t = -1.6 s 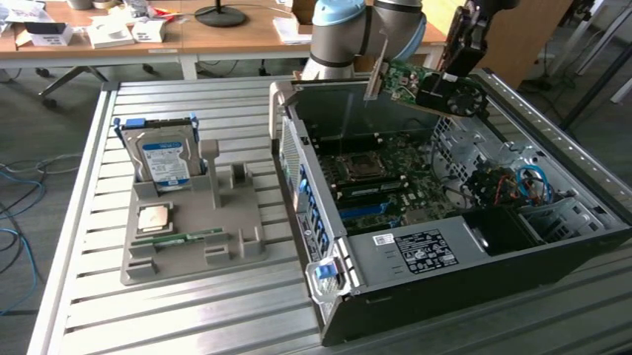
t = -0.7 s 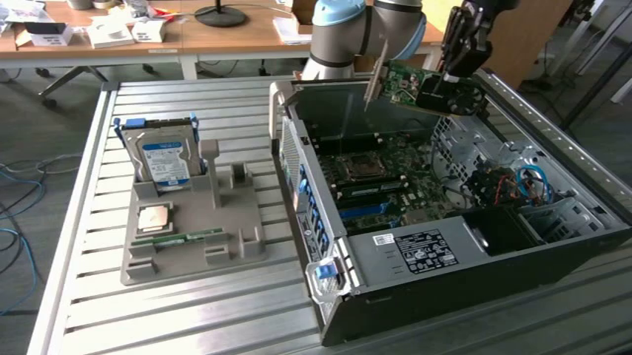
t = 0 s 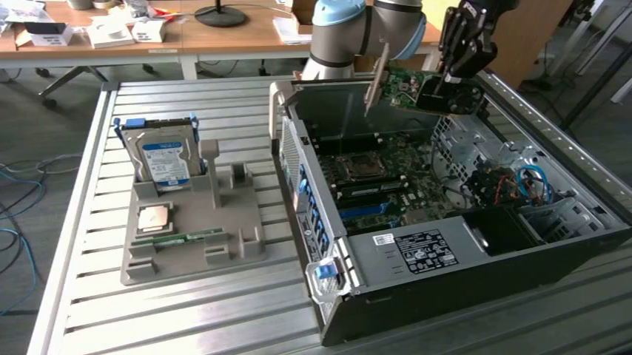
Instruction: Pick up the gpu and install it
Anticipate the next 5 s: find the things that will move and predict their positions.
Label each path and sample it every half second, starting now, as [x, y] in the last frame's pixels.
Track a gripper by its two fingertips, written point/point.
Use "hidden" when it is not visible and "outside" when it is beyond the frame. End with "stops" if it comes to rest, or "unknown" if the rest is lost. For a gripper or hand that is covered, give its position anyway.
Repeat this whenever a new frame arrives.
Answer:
graphics card: [427, 91] [427, 91] [427, 92] [427, 93] [427, 94] [427, 95] [426, 97] [425, 99] [424, 101] [423, 104] [422, 106]
gripper: [439, 85]/[441, 92] [438, 86]/[442, 93] [438, 87]/[442, 93] [438, 87]/[443, 94] [437, 87]/[443, 94] [437, 88]/[443, 94] [436, 89]/[442, 96] [435, 92]/[440, 98] [435, 92]/[440, 99] [433, 96]/[439, 102] [432, 99]/[437, 105]

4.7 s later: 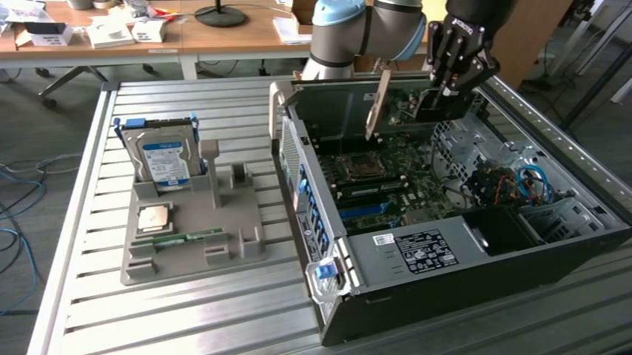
graphics card: [423, 105] [421, 107] [420, 110] [418, 115] [416, 119] [414, 122] [412, 125] [409, 126] [407, 127] [407, 129] [410, 132]
gripper: [433, 97]/[438, 104] [431, 100]/[437, 106] [430, 102]/[436, 109] [428, 106]/[433, 113] [426, 111]/[431, 118] [423, 115]/[428, 122] [422, 118]/[427, 124] [421, 118]/[426, 125] [416, 119]/[421, 125] [415, 119]/[420, 126] [420, 125]/[425, 131]

